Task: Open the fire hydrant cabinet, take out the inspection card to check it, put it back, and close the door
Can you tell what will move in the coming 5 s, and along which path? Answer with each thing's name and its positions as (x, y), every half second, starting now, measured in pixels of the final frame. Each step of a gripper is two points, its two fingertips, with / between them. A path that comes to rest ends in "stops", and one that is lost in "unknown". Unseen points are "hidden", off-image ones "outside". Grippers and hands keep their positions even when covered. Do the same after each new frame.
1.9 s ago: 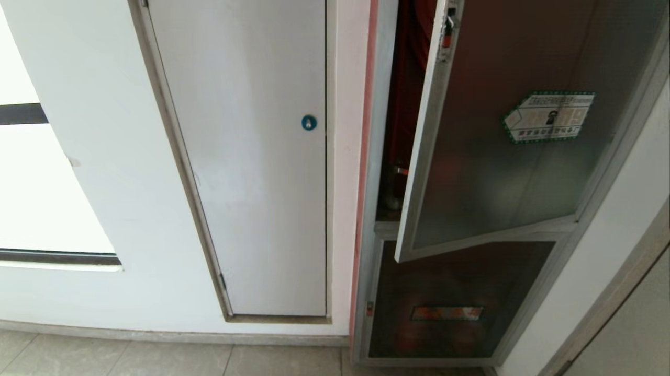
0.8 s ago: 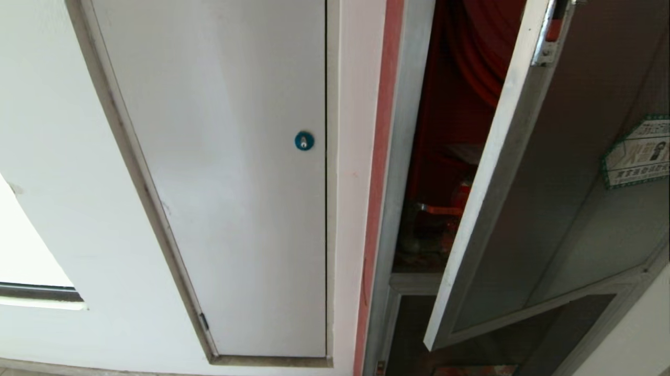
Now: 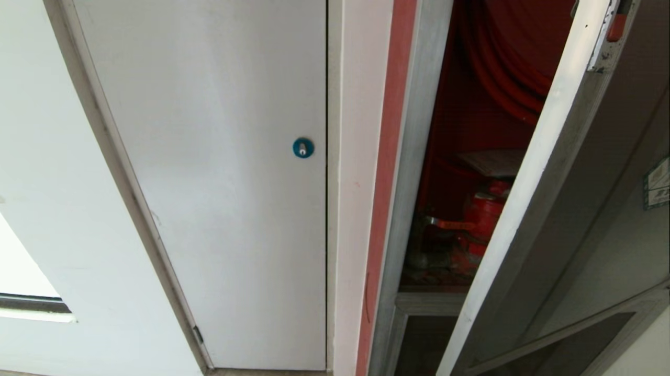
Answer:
metal-framed glass cabinet door: (585, 209) (585, 209) (585, 209) (585, 209) (585, 209) (585, 209) (585, 209) (585, 209) (583, 203) (573, 182) (561, 168)
robot's right gripper: outside outside outside outside outside outside outside (604, 222)/(603, 221) (545, 192)/(545, 191) (515, 167)/(516, 167) (486, 147)/(486, 147)

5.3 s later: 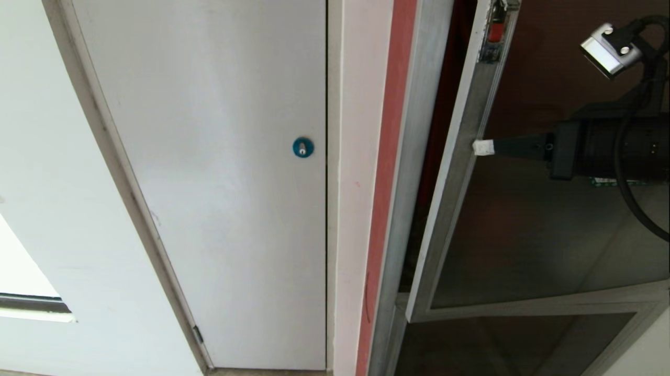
metal-framed glass cabinet door: (556, 162) (553, 154) (549, 150) stops
robot's right gripper: (472, 143)/(472, 143) (456, 131)/(457, 131) (448, 125)/(449, 125) (446, 124)/(447, 124) (446, 121)/(447, 121) (451, 123)/(452, 123) (458, 121)/(459, 121) (479, 83)/(480, 83) (506, 19)/(507, 20) outside outside

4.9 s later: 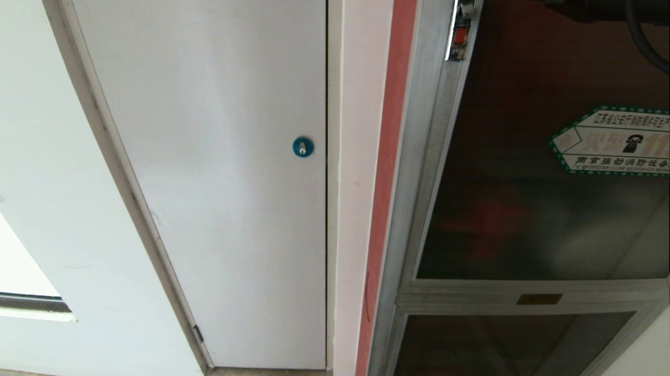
robot's right gripper: outside outside (467, 2)/(468, 2) (463, 14)/(464, 14) (458, 30)/(459, 30) (464, 28)/(465, 29) (460, 34)/(461, 34) (455, 40)/(456, 40) (452, 48)/(453, 48) (448, 46)/(449, 47) (451, 38)/(452, 38)

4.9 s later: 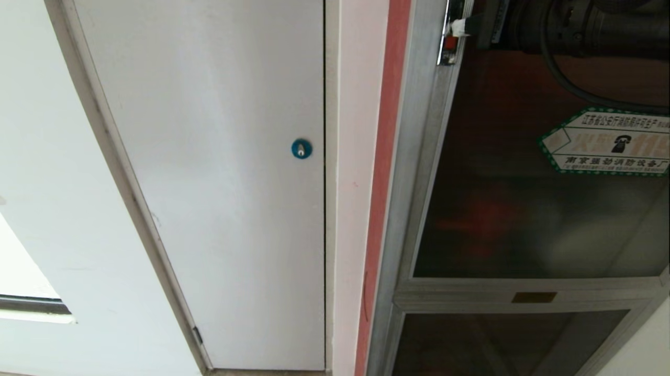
robot's right gripper: (450, 41)/(451, 41) (451, 25)/(452, 25) (462, 7)/(463, 7) outside outside outside outside outside (467, 7)/(468, 7) (467, 14)/(468, 15) (463, 21)/(464, 22)

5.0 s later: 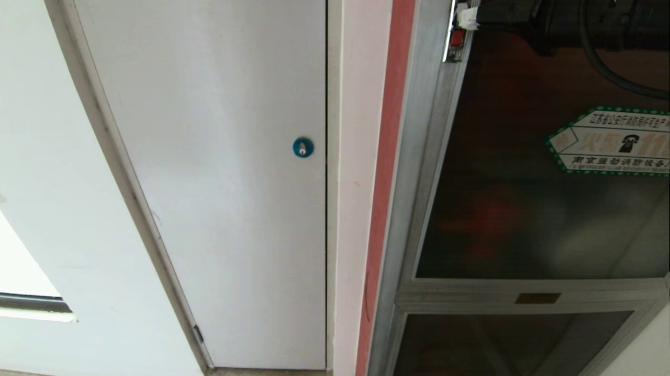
robot's right gripper: (463, 21)/(464, 22) (461, 25)/(462, 26) (457, 31)/(458, 32) (454, 39)/(455, 40) (456, 36)/(457, 36) (465, 23)/(465, 23) (465, 13)/(466, 14) (478, 4)/(478, 5) outside outside outside

